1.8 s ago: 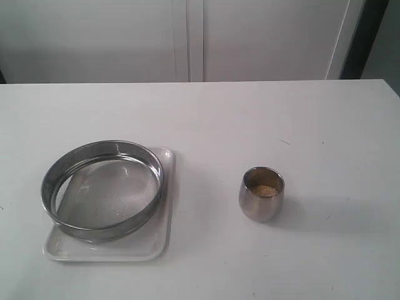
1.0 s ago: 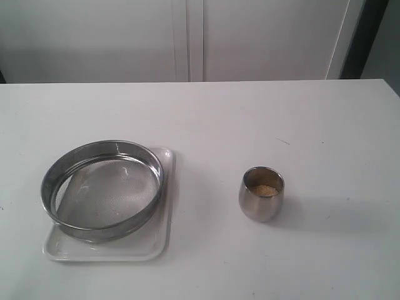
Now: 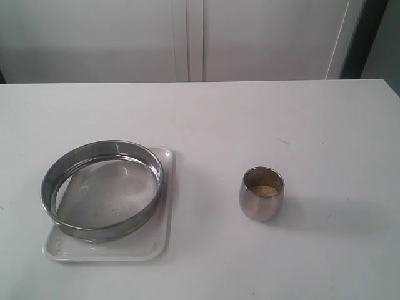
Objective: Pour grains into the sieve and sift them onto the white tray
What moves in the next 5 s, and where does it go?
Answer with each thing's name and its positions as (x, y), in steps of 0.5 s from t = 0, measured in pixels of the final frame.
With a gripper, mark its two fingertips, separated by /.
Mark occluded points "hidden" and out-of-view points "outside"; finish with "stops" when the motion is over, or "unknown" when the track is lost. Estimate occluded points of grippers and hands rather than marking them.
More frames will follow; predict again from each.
robot's right gripper: outside outside outside outside outside outside (339, 136)/(339, 136) (296, 189)/(296, 189) (268, 206)/(315, 181) (260, 214)/(304, 189) (256, 220)/(297, 191)

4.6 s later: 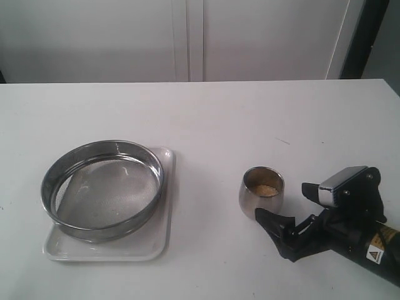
small steel cup: (262, 194) (262, 194) (262, 194) (262, 194) (262, 194) (262, 194) (261, 192) (262, 182) (263, 172) (260, 141) (225, 103)
yellow grains: (264, 195) (264, 195) (264, 195) (264, 195) (264, 195) (264, 195) (264, 193) (265, 184) (266, 174) (263, 146) (227, 107)
robot's right gripper: (259, 215)/(302, 189) (255, 219)/(295, 190) (245, 216)/(282, 184) (239, 208)/(276, 177) (235, 197)/(272, 167) (230, 203)/(266, 174) (235, 198)/(262, 177) (235, 198)/(262, 177) (234, 177)/(263, 157) (229, 150)/(261, 129) (189, 113)/(224, 94)

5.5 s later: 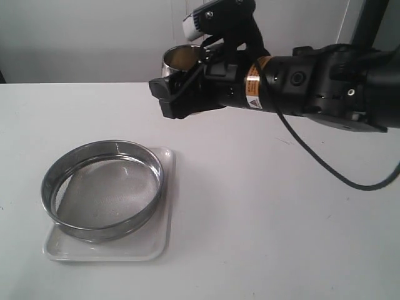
small steel cup: (186, 73) (144, 106) (120, 130) (115, 140) (115, 144) (116, 154) (123, 154) (124, 152) (122, 149) (119, 137) (113, 135)
yellow grains: hidden hidden hidden hidden hidden hidden hidden hidden (118, 204) (110, 205) (109, 204)
robot's right gripper: (151, 87)/(190, 67) (109, 117)/(146, 94) (92, 144)/(127, 119) (100, 157)/(130, 127) (98, 156)/(123, 120) (105, 170)/(117, 129) (120, 170)/(120, 130) (131, 167)/(116, 131) (131, 163)/(104, 133) (129, 148)/(96, 123) (126, 147)/(91, 123)

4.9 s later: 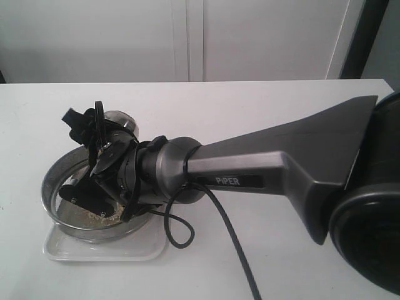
small steel cup: (114, 135) (109, 137) (106, 137) (102, 133) (100, 133) (104, 138) (113, 141) (119, 138) (125, 135) (182, 129) (245, 117)
robot's right gripper: (126, 147)/(92, 123) (124, 147)/(86, 127) (123, 145)/(82, 130) (123, 145)/(81, 130) (116, 142)/(76, 124) (114, 148)/(79, 122) (109, 159)/(97, 116) (102, 158)/(117, 114) (105, 149)/(137, 117) (159, 144)/(193, 125) (220, 114)/(253, 103)

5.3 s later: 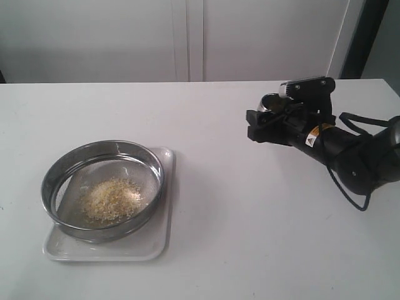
small steel cup: (275, 115) (285, 126) (287, 137) (287, 139) stops
robot's right gripper: (249, 115)/(281, 109) (261, 126)/(294, 123) (265, 134)/(297, 131) (266, 136)/(299, 132) (264, 137)/(301, 132) (264, 137)/(303, 132) (261, 142)/(305, 133) (263, 119)/(309, 111) (272, 80)/(318, 73) (303, 78)/(304, 78) (314, 81)/(314, 81)

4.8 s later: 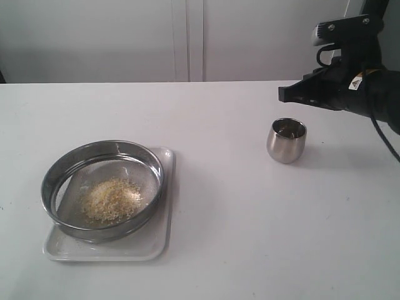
robot's right gripper: (308, 80)/(308, 80) (326, 84)/(326, 84) (349, 87)/(349, 87) (362, 108)/(362, 108) (387, 127)/(387, 127) (389, 125)/(389, 125) outside outside outside outside outside

